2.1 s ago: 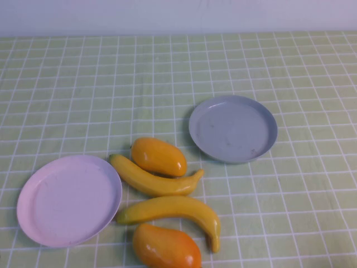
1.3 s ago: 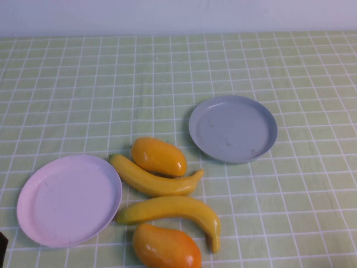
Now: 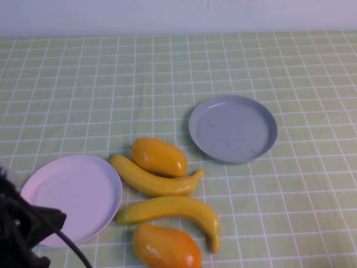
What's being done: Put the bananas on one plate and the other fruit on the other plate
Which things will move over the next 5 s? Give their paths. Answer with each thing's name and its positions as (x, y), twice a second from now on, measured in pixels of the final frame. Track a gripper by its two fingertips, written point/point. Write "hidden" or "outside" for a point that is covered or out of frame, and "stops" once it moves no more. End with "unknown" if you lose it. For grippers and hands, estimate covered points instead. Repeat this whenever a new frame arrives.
red-orange mango: (167, 248) (167, 248) (167, 248) (168, 247) (172, 246) (154, 215) (53, 189) (48, 205) (50, 202) stops
robot's left gripper: (56, 223)/(56, 223) (133, 218)/(133, 218) (169, 213)/(157, 258) (179, 222)/(164, 263) (180, 232)/(168, 265) (159, 188)/(164, 223) (39, 178)/(68, 189) (28, 185)/(66, 194) (89, 127)/(122, 142) (158, 128)/(153, 152) (170, 138)/(162, 160)

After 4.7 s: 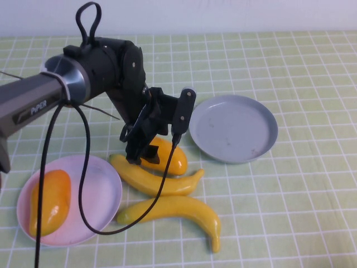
yellow-orange mango: (160, 155) (163, 150) (161, 132) (139, 151) (107, 189) (93, 204) (92, 208) (90, 211) stops
robot's left gripper: (163, 136)/(156, 159) (170, 139)/(163, 160) (168, 131)/(163, 153) (130, 122)/(150, 137) (93, 189)/(118, 197) (77, 187)/(102, 194) (70, 189)/(103, 197) (45, 150)/(47, 150) (18, 192)/(18, 192) (1, 171)/(1, 171) outside

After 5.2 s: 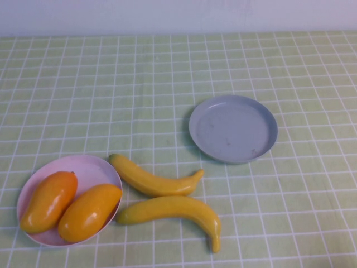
long yellow banana: (176, 211) (176, 211) (176, 211) (176, 211) (176, 211) (176, 211) (176, 211) (176, 209) (175, 206) (191, 164) (224, 103)
shorter yellow banana: (153, 181) (153, 181) (153, 181) (153, 181) (153, 181) (153, 181) (153, 181) (153, 178) (152, 174) stops
robot's right gripper: outside outside outside outside outside (333, 178)/(336, 177) (199, 199)/(212, 177) (190, 210)/(202, 189) (191, 223)/(203, 201) (182, 190)/(192, 175) (248, 113)/(264, 108)

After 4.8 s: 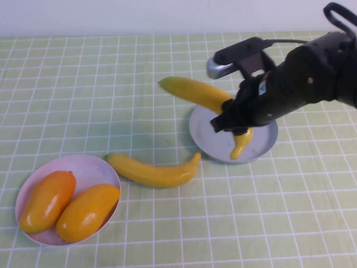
long yellow banana: (214, 104) (240, 102) (242, 107) (244, 113) (245, 117) stops
shorter yellow banana: (153, 173) (153, 173) (153, 173) (153, 173) (153, 173) (154, 174) (156, 158) (179, 126) (211, 119) (216, 128) (221, 137)
robot's right gripper: (225, 124)/(241, 117) (246, 120)/(260, 116) (247, 129)/(262, 125) (246, 118)/(271, 111) (168, 157)/(171, 134) (158, 190)/(157, 167) (154, 187)/(158, 173) (172, 128)/(181, 116) (210, 130)/(220, 119) (215, 139)/(225, 129) (208, 134)/(229, 117)

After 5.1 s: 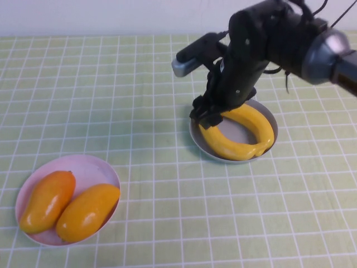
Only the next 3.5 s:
robot's right gripper: (206, 121)/(226, 107) (271, 132)/(271, 132) (349, 203)/(349, 203) outside outside outside stops

